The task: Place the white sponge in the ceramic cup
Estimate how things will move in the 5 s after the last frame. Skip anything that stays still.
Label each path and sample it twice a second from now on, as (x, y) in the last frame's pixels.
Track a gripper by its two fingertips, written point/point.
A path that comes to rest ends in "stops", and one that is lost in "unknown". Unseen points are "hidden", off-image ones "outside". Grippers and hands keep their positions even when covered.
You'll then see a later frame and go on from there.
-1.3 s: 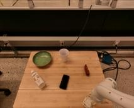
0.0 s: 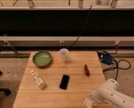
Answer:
white sponge: (89, 103) (87, 95) (85, 86) (82, 78) (79, 70) (75, 64) (72, 58) (69, 54) (65, 53) (63, 52) (63, 53)
robot's right gripper: (93, 103)/(90, 99) (90, 93)/(89, 92) (87, 82)/(87, 81) (85, 75)/(84, 75) (81, 68)/(81, 68) (77, 61)/(77, 60) (75, 56)/(74, 55) (72, 53)/(71, 53) (69, 53)/(67, 51) (68, 55)/(63, 47) (69, 57)/(63, 46)

